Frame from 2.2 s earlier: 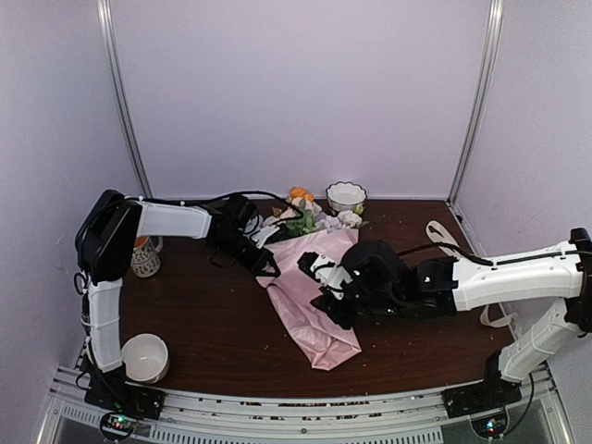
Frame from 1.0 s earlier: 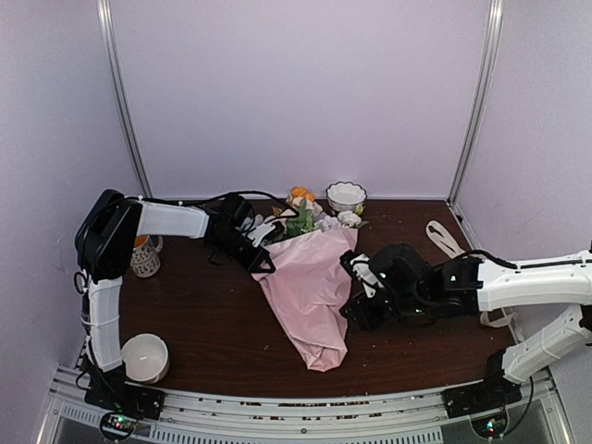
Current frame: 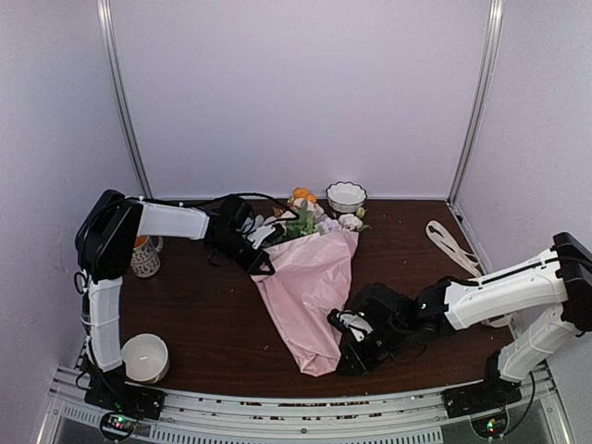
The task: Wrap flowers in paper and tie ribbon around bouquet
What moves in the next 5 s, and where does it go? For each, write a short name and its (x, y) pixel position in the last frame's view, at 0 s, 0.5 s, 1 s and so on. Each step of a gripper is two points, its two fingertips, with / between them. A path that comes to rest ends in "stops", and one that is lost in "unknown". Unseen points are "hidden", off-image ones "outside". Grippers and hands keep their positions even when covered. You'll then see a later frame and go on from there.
robot's left gripper: (273, 272)/(273, 272) (273, 272)/(273, 272) (273, 272)/(273, 272) (272, 267)/(272, 267) (271, 270)/(271, 270) (271, 270)/(271, 270) (270, 273)/(270, 273) (270, 272)/(270, 272) (266, 252)/(276, 258) (247, 265)/(262, 267) (265, 265)/(265, 264)
robot's right gripper: (338, 372)/(344, 368) (347, 277)/(361, 276) (338, 253)/(355, 255) (348, 243)/(348, 243) (354, 225)/(363, 225) (312, 285)/(313, 284) (322, 354)/(322, 354) (314, 331)/(315, 329) (285, 353)/(286, 351) stops

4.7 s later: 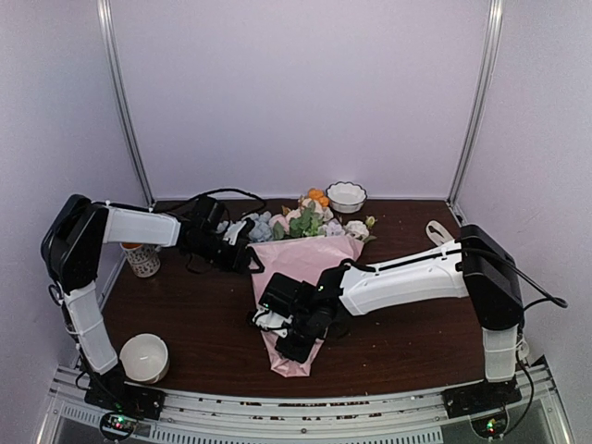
cream ribbon: (468, 266) (468, 266) (468, 266) (468, 266) (468, 266) (468, 266) (468, 266) (468, 266) (469, 273) (468, 280) (425, 221)
robot's left gripper: (249, 269)/(263, 269) (264, 268)/(264, 268) (260, 280)/(260, 280) (260, 279)/(260, 279) (261, 281)/(261, 281) stops
robot's right gripper: (286, 352)/(287, 350) (286, 353)/(287, 351) (308, 364)/(310, 359) (304, 372)/(315, 353) (315, 373)/(315, 373) (336, 378)/(341, 364) (418, 236)/(434, 233) (468, 261)/(481, 262) (470, 281)/(480, 282) (469, 287)/(469, 287) (418, 138)/(418, 138)

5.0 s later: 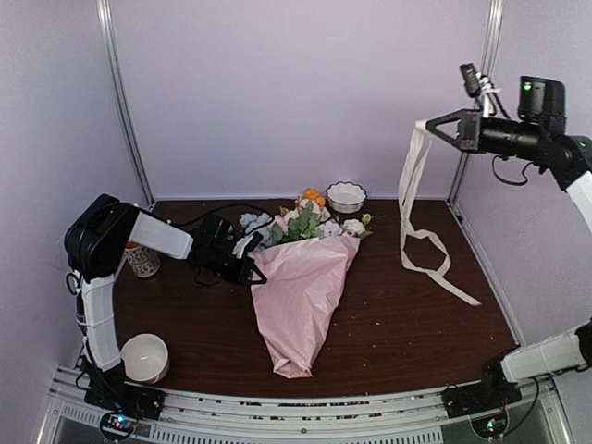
cream ribbon: (422, 216) (423, 248) (425, 279) (426, 299) (426, 299) (434, 282) (423, 275) (406, 292) (390, 320) stops
robot's right gripper: (427, 126)/(427, 126) (474, 130)/(474, 130) (458, 214)/(475, 217) (355, 279)/(367, 274) (354, 284)/(362, 281) (411, 224)/(411, 224) (469, 111)/(469, 111) (290, 352)/(296, 333) (311, 262)/(349, 234) (310, 289)/(345, 285) (308, 312)/(342, 314)

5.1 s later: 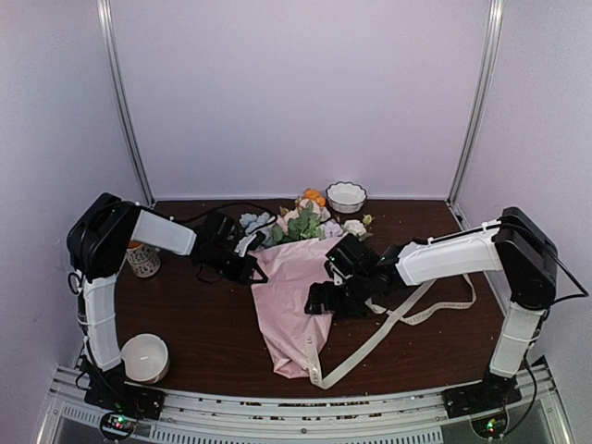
bunch of artificial flowers: (304, 223) (304, 223) (302, 222) (300, 221) (298, 221) (294, 220) stops
cream ribbon: (390, 320) (390, 319) (390, 319) (390, 319) (390, 319) (390, 319) (392, 319) (393, 319) (390, 320) (375, 314) (351, 301)
robot's left gripper: (266, 281)/(266, 281) (267, 280)/(267, 280) (266, 279)/(267, 280) (276, 258)/(284, 266) (321, 345)/(310, 369) (331, 365)/(311, 384) (301, 372)/(301, 373) (297, 382)/(294, 387) (265, 373)/(265, 373) (241, 359)/(241, 359) (217, 281)/(217, 281)
robot's right gripper: (306, 311)/(337, 314) (307, 307)/(324, 310) (311, 305)/(313, 305) (311, 304)/(311, 304) (311, 303)/(312, 303) (312, 302)/(313, 302) (309, 304)/(310, 304) (314, 297)/(314, 297) (315, 296)/(316, 296) (318, 288)/(318, 288) (327, 297)/(327, 297)

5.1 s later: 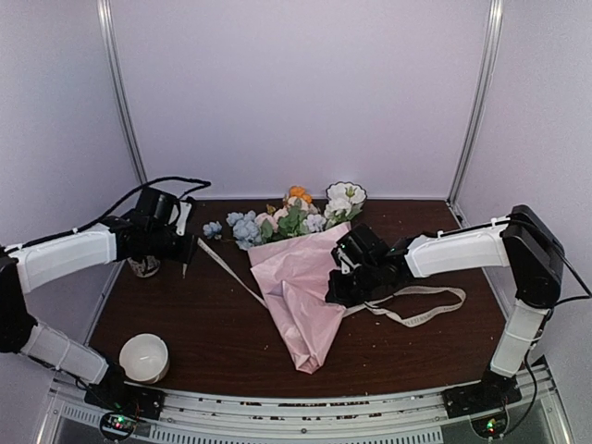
cream ribbon: (344, 298) (307, 287) (325, 306) (324, 307) (324, 307) (323, 299) (320, 287) (299, 292) (294, 292) stops
robot's left gripper: (196, 248)/(196, 248) (156, 168)/(156, 168) (293, 280)/(293, 280) (290, 291)/(290, 291) (291, 291)/(291, 291) (290, 291)/(290, 291) (289, 291)/(289, 291) (273, 258)/(273, 259) (290, 244)/(291, 244) (288, 243)/(288, 243) (285, 243)/(285, 243)
robot's right gripper: (329, 298)/(329, 298) (330, 301)/(330, 301) (327, 305)/(328, 305) (345, 293)/(364, 292) (368, 324)/(394, 315) (385, 302)/(385, 302) (323, 218)/(323, 218) (289, 262)/(289, 262) (271, 260)/(279, 262) (290, 232)/(300, 236) (280, 251)/(290, 253)

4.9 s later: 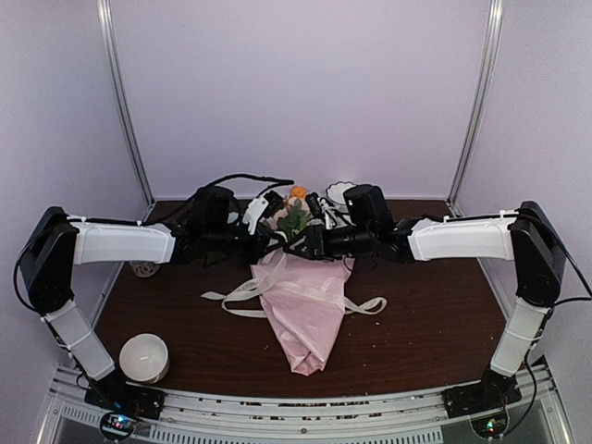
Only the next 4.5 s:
cream ribbon: (292, 293) (292, 292) (293, 292) (294, 297) (294, 297) (302, 293) stops
robot's left gripper: (286, 241)/(286, 241) (285, 245)/(285, 245) (277, 243)/(284, 254) (273, 280)/(275, 293) (272, 288)/(272, 288) (280, 266)/(280, 266) (287, 258)/(287, 258) (287, 257)/(287, 257) (288, 256)/(288, 256) (293, 253)/(293, 253)
robot's right gripper: (284, 249)/(294, 251) (284, 257)/(284, 257) (302, 253)/(302, 253) (307, 264)/(307, 264) (306, 266)/(306, 266) (295, 277)/(297, 277) (303, 298)/(307, 297) (310, 253)/(317, 252) (281, 291)/(285, 290) (296, 309)/(300, 308)

